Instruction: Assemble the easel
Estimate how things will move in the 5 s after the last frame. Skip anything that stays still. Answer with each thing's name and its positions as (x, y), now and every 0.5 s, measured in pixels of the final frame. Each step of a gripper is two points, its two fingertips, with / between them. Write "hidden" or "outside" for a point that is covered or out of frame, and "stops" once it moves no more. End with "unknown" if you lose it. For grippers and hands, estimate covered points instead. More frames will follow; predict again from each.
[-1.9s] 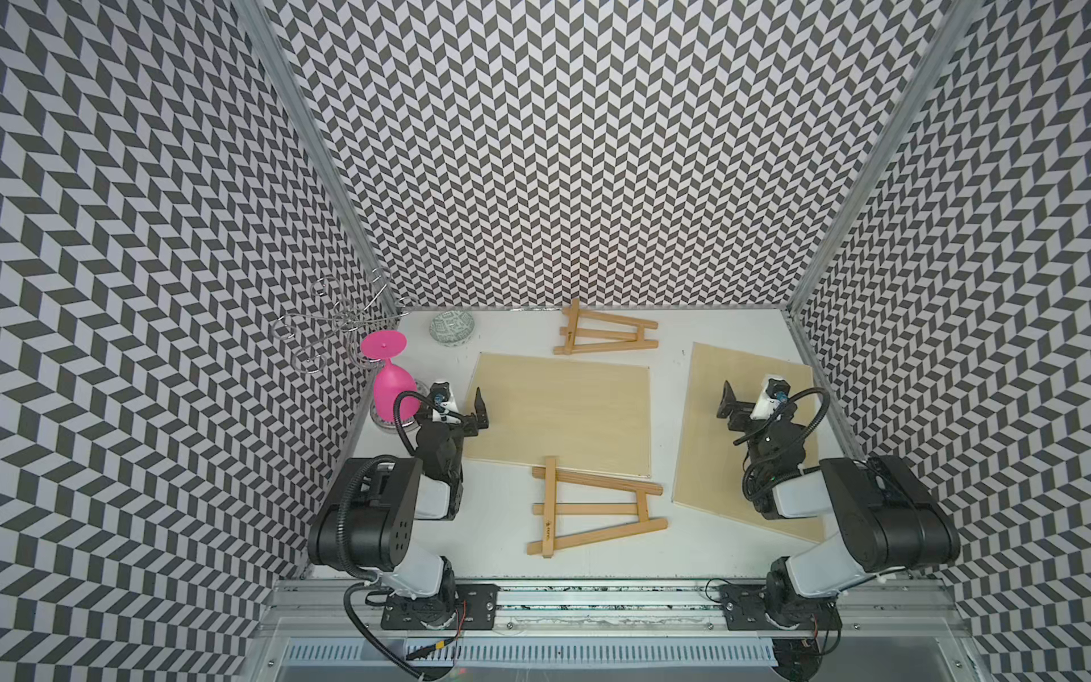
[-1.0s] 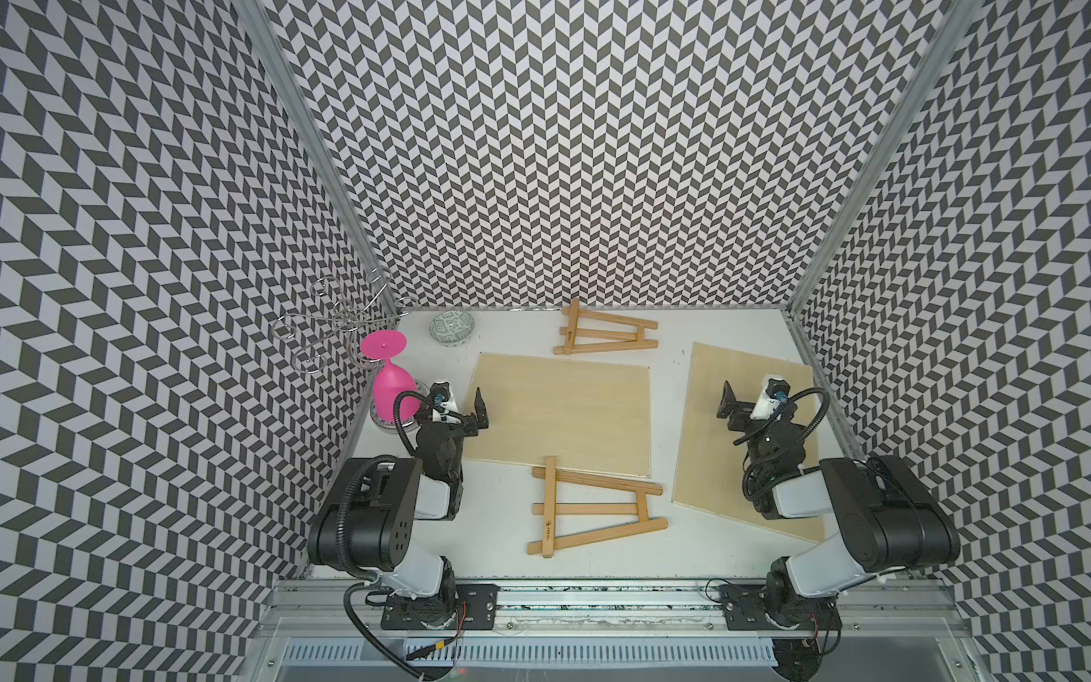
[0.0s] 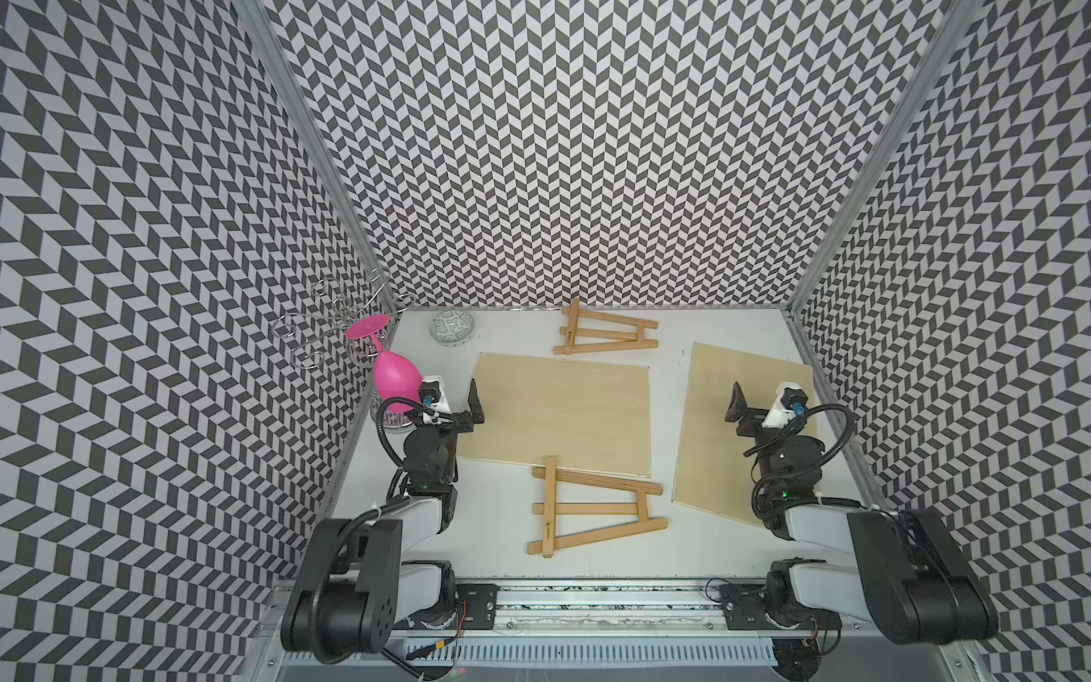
small wooden easel: (602, 331) (602, 331) (602, 331) (602, 331) (602, 331) (602, 331) (602, 330) (602, 329) (602, 328) (605, 309) (618, 321)
robot's left gripper: (428, 383)/(473, 381) (434, 372)/(476, 367) (455, 388)/(488, 379) (491, 399)/(525, 394) (538, 374)/(576, 382) (552, 363)/(591, 372) (552, 361)/(591, 370) (550, 361)/(590, 371) (550, 358)/(589, 368) (547, 350)/(588, 360) (564, 350)/(608, 366)
robot's right gripper: (736, 384)/(782, 389) (739, 367)/(773, 380) (696, 366)/(724, 376) (667, 359)/(692, 373) (647, 343)/(666, 361) (645, 341)/(657, 355) (642, 336)/(649, 346) (645, 332)/(649, 341) (646, 333)/(647, 337) (654, 304)/(656, 307) (674, 301)/(676, 303)

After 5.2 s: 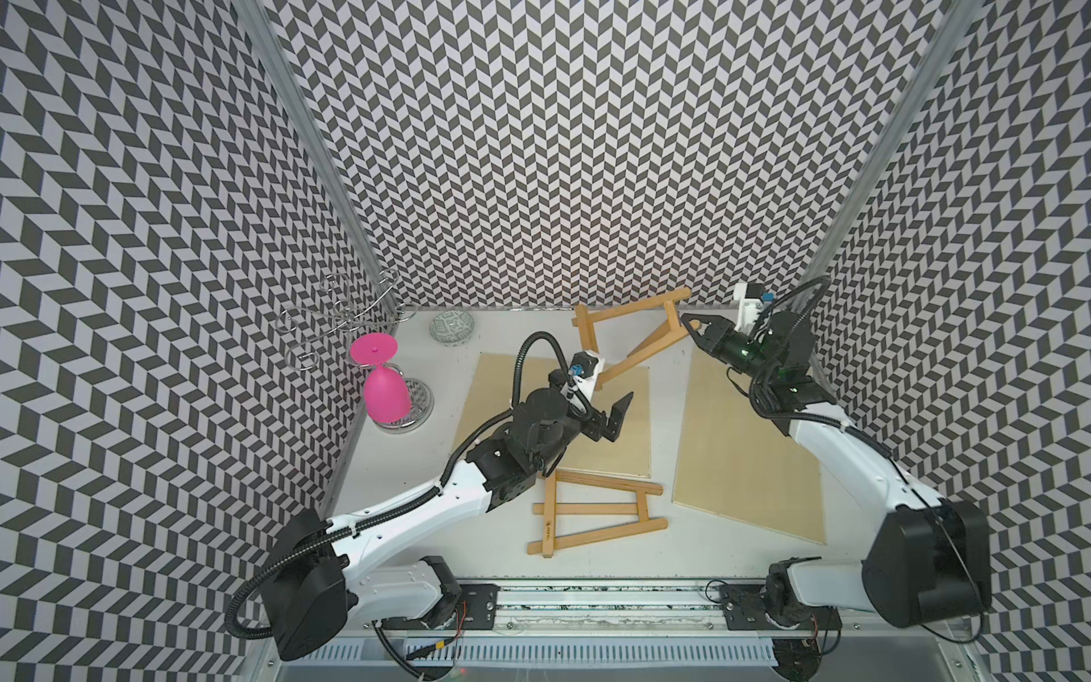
small wooden easel: (626, 334) (624, 397) (617, 414) (617, 414) (617, 414) (618, 408) (617, 396) stops
robot's left gripper: (586, 368)/(630, 393) (618, 404)/(653, 436) (630, 424)/(656, 450) (636, 428)/(651, 444) (644, 433)/(653, 443) (650, 430)/(656, 437) (643, 413)/(651, 419) (639, 410)/(646, 416) (631, 415)/(638, 422) (634, 420)/(641, 426) (639, 412)/(647, 418)
robot's right gripper: (682, 316)/(685, 319) (675, 375)/(679, 375) (661, 395)/(666, 394) (662, 394)/(667, 394) (662, 393)/(667, 393) (670, 379)/(688, 376) (678, 396)/(709, 394) (649, 414)/(680, 412) (676, 378)/(708, 386) (684, 376)/(713, 382) (672, 379)/(697, 377)

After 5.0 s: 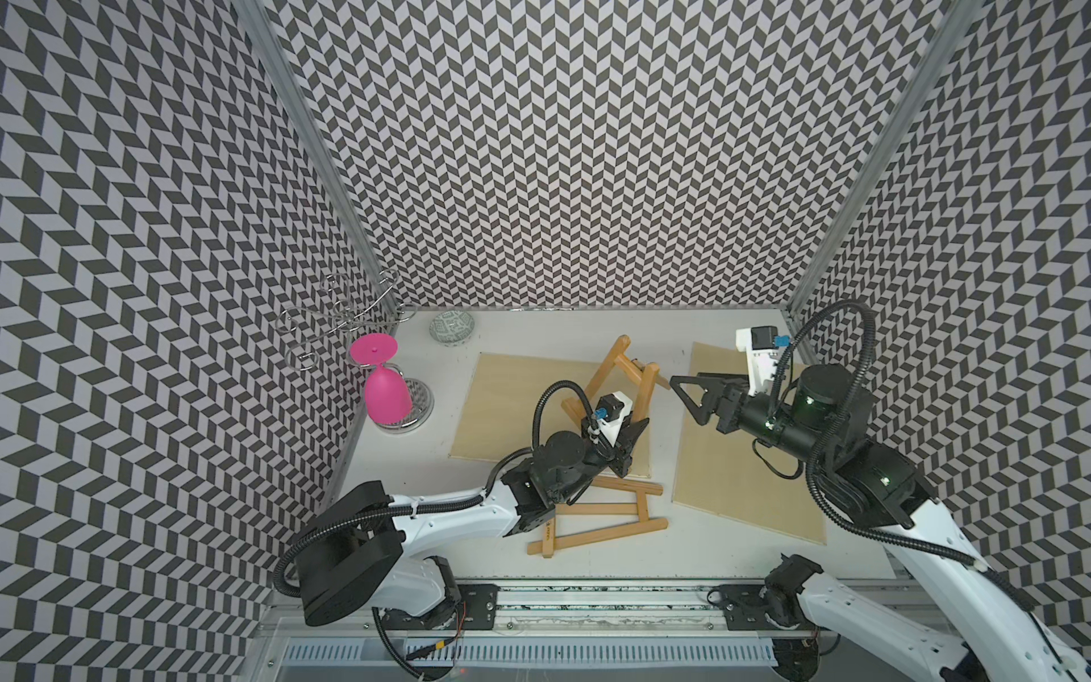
small wooden easel: (615, 396) (614, 389) (614, 389) (616, 388) (627, 376) (645, 342) (652, 322) (657, 329) stops
robot's left gripper: (639, 412)/(647, 418) (643, 405)/(651, 410) (644, 405)/(651, 410) (645, 406)/(653, 411) (626, 384)/(651, 402) (571, 384)/(609, 401) (568, 385)/(606, 399) stops
robot's right gripper: (672, 379)/(697, 377) (640, 380)/(661, 375) (635, 365)/(650, 361) (641, 362)/(648, 360) (652, 341)/(658, 341) (672, 306)/(678, 306) (679, 280)/(683, 279) (679, 292)/(684, 291) (686, 293)/(690, 292) (684, 293)/(688, 292) (677, 312)/(687, 310)

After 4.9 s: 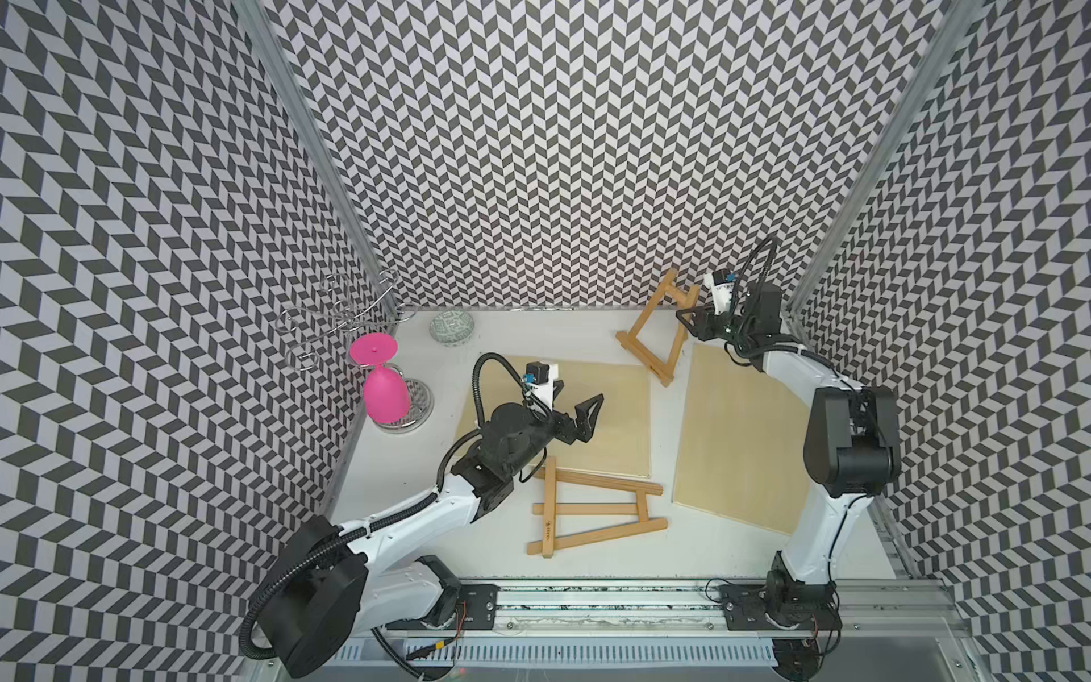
robot's left gripper: (564, 382)/(601, 395) (562, 382)/(599, 396) (560, 383)/(597, 397) (558, 383)/(595, 396) (539, 380)/(576, 387) (486, 379)/(524, 374) (467, 375)/(503, 369) (461, 391)/(496, 382) (467, 394)/(501, 384) (465, 405)/(499, 394) (462, 409)/(495, 396)
robot's right gripper: (677, 312)/(686, 310) (678, 314)/(688, 313) (677, 321)/(682, 321) (670, 312)/(678, 312) (683, 320)/(700, 322) (647, 402)/(669, 410) (632, 423)/(657, 433) (627, 428)/(654, 440) (618, 432)/(645, 443) (624, 432)/(651, 442) (616, 426)/(642, 438)

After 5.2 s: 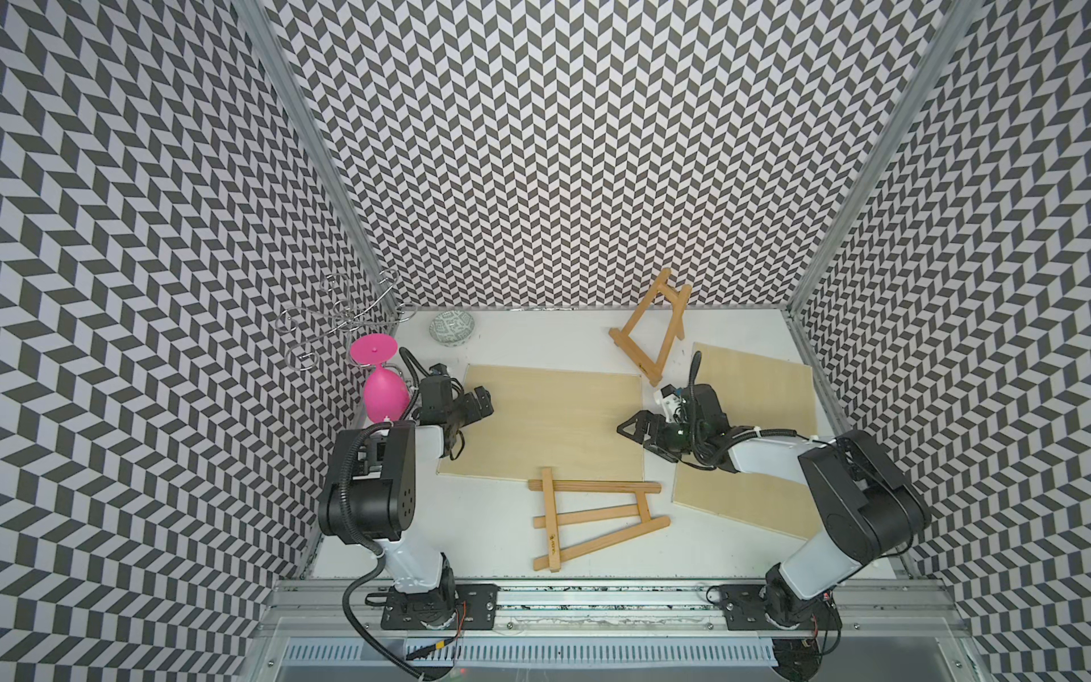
light plywood board: (547, 425) (537, 423) (532, 421) (532, 421) (532, 421) (535, 417) (541, 407) stops
robot's left gripper: (459, 409)/(492, 396) (462, 404)/(493, 389) (482, 402)/(511, 387) (471, 420)/(501, 400) (487, 463)/(513, 437) (500, 476)/(523, 448) (509, 455)/(534, 431) (470, 399)/(503, 379) (462, 370)/(497, 361) (451, 377)/(485, 368) (455, 381)/(489, 371)
robot's right gripper: (615, 429)/(639, 444) (609, 428)/(628, 446) (594, 421)/(615, 433) (590, 435)/(621, 438) (568, 390)/(600, 386) (574, 379)/(606, 375) (586, 373)/(617, 372) (602, 387)/(633, 393) (608, 418)/(636, 430) (608, 421)/(636, 435) (597, 418)/(622, 433)

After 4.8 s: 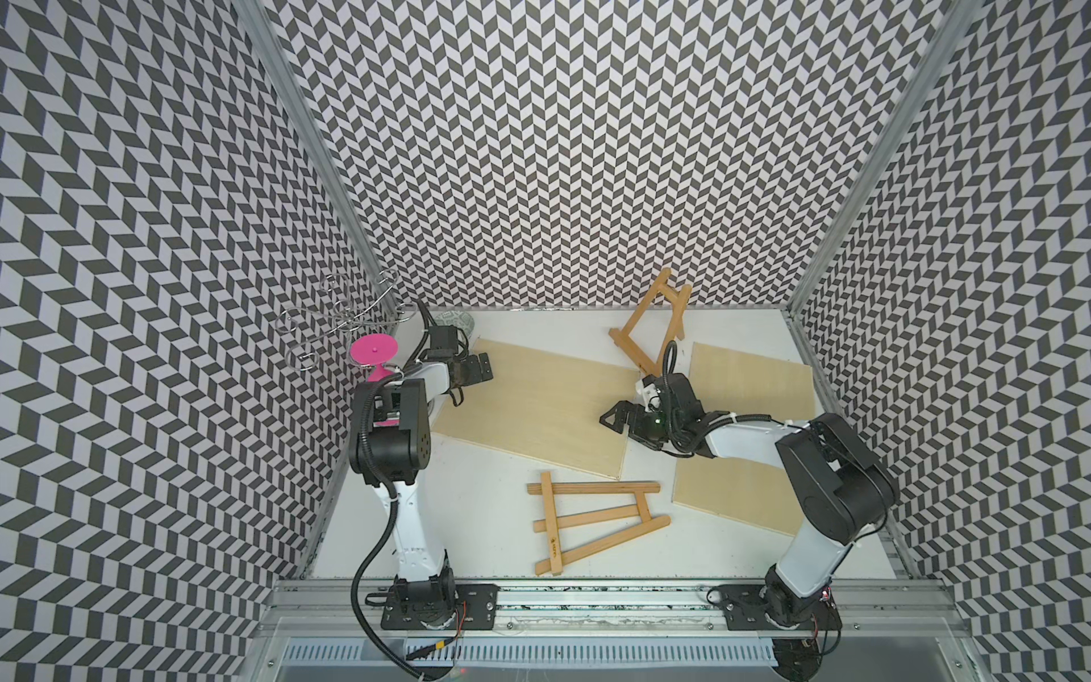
robot's left gripper: (456, 378)/(490, 369) (450, 380)/(482, 370) (450, 380)/(482, 368) (463, 381)/(494, 368) (464, 383)/(493, 370) (489, 381)/(516, 370) (499, 383)/(527, 372) (513, 425)/(543, 406) (510, 447)/(537, 423) stops
robot's right gripper: (600, 421)/(627, 435) (594, 413)/(613, 437) (595, 414)/(617, 435) (609, 412)/(637, 428) (607, 404)/(630, 425) (590, 380)/(599, 398) (593, 387)/(612, 400) (581, 362)/(611, 363) (580, 361)/(610, 359) (583, 363)/(613, 359) (591, 373)/(622, 369)

